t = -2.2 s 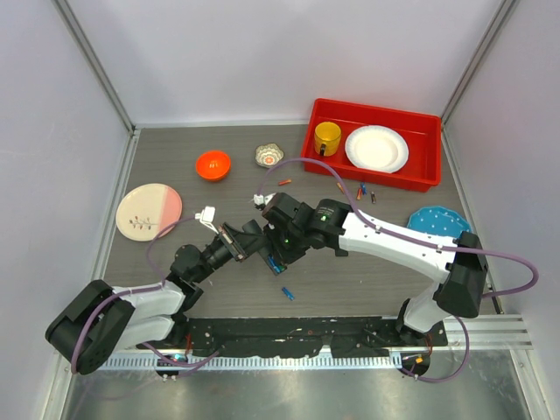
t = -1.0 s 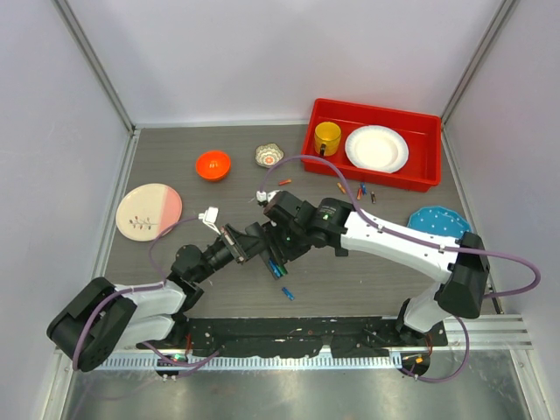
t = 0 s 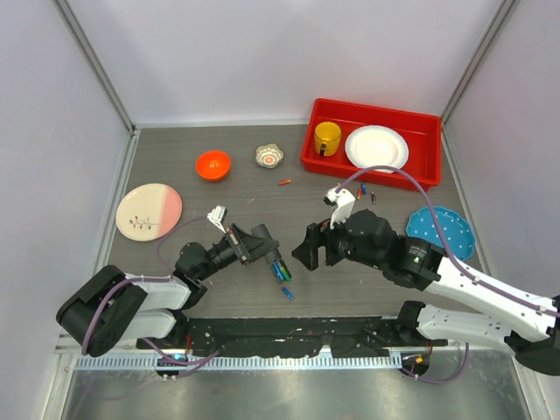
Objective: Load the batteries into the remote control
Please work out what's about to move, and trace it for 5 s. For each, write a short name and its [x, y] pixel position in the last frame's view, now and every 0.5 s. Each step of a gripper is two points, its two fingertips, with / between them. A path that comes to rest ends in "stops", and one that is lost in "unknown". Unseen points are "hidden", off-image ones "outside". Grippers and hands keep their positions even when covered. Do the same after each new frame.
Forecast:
robot's right gripper: [293, 253]/[315, 240] [296, 276]/[310, 261] [294, 282]/[307, 267] [294, 281]/[307, 266] [293, 285]/[306, 268] [292, 281]/[305, 266] [290, 279]/[303, 264] [289, 279]/[302, 265] [286, 282]/[298, 266] [283, 278]/[294, 267] [283, 273]/[290, 265]

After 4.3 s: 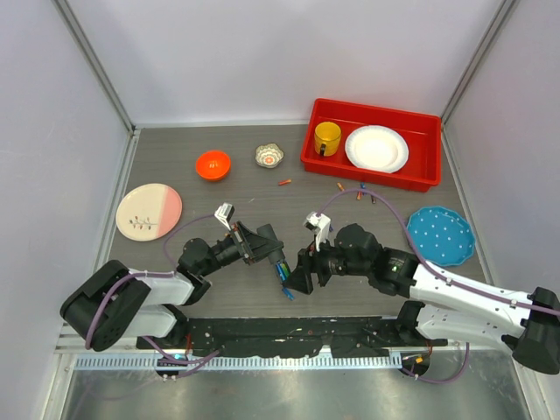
robot's right gripper: [284, 282]/[296, 268] [283, 273]/[292, 265] [283, 274]/[290, 267] [284, 275]/[290, 269] [282, 273]/[286, 270] [281, 271]/[284, 269] [281, 271]/[283, 270] [279, 265]/[285, 263] [281, 264]/[283, 263] [279, 264]/[285, 261] [278, 268]/[284, 266]

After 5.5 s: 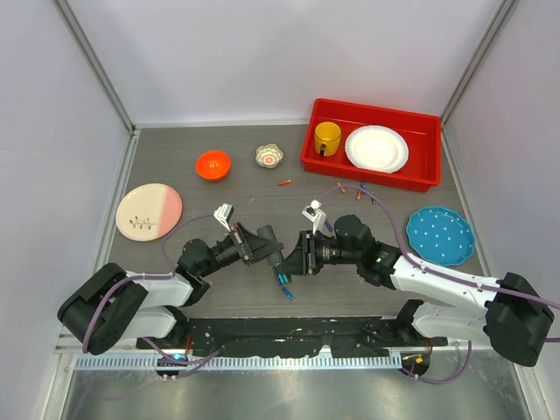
black remote control: [275, 255] [275, 254] [273, 255] [267, 255] [268, 256] [271, 250] [274, 245] [284, 244] stops
black battery cover: hidden [340, 247] [340, 247] [340, 247] [340, 246] [331, 238] [322, 230] [309, 246] [300, 258] [296, 260] [296, 260]
green battery: [286, 274] [285, 272] [282, 273] [278, 273] [278, 275] [282, 268] [286, 262] [296, 260] hidden hidden hidden
blue battery: [281, 275] [280, 273] [278, 274] [273, 275] [274, 276] [278, 270] [282, 263] [292, 261] hidden hidden hidden
robot's left gripper: [282, 245]/[282, 244] [282, 244]/[282, 243] [280, 245]/[280, 244] [274, 244]/[273, 244] [275, 245]/[275, 246] [276, 246]/[277, 246] [278, 236]/[279, 236] [291, 237]/[292, 236] [292, 233]/[292, 231] stops
robot's right gripper: [277, 270]/[280, 269] [284, 246]/[296, 241] [330, 239]/[355, 239] [332, 247]/[354, 245] [331, 248]/[349, 247] [336, 247]/[346, 246] [325, 228]/[337, 227] [309, 252]/[320, 246] [302, 267]/[312, 260] [299, 263]/[309, 256] [298, 262]/[309, 255]

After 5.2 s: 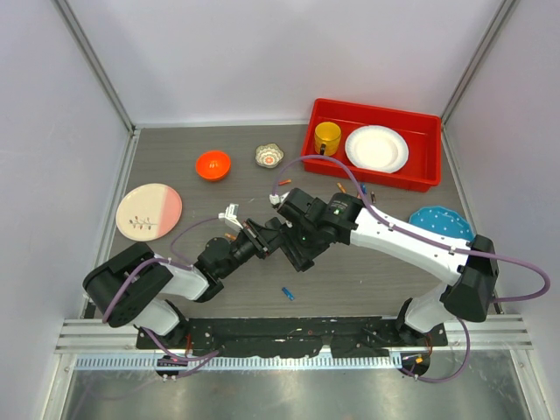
robot's right gripper: [297, 262]/[308, 255] [294, 261]/[305, 254] [294, 262]/[304, 256] [293, 263]/[303, 257] [292, 263]/[303, 257] [292, 263]/[302, 257] [293, 260]/[302, 256] [295, 258]/[300, 256] [295, 256]/[300, 254] [293, 254]/[298, 252] [291, 251]/[300, 247]

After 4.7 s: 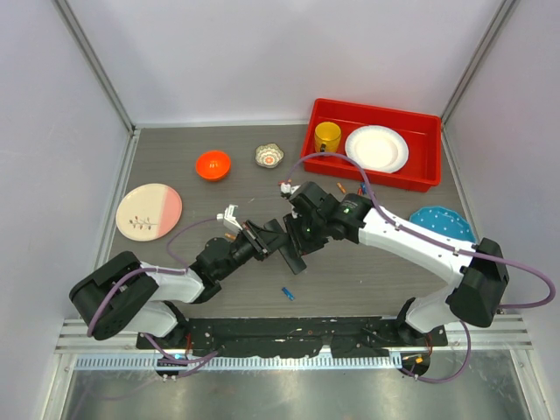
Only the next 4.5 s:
black remote control: [285, 247] [285, 238] [284, 229] [281, 224] [243, 231] [235, 217] [248, 211] [253, 207] [251, 208] [248, 209]
black battery cover: [295, 262] [294, 254] [293, 245] [287, 241] [246, 249] [234, 234] [244, 226] [248, 223] stops
robot's left gripper: [290, 236]/[291, 235] [293, 230]/[293, 229] [288, 217]/[288, 215] [288, 219]/[289, 217] [245, 225]/[250, 224] [232, 209]/[237, 209] [248, 199]/[251, 200] [249, 205]/[253, 207] [254, 199]/[278, 210] [227, 214]/[259, 210]
robot's right gripper: [292, 254]/[299, 251] [292, 248]/[302, 244] [307, 228]/[319, 224] [323, 226]/[335, 224] [335, 230]/[349, 228] [339, 237]/[352, 234] [343, 240]/[356, 237] [347, 242]/[360, 239] stops

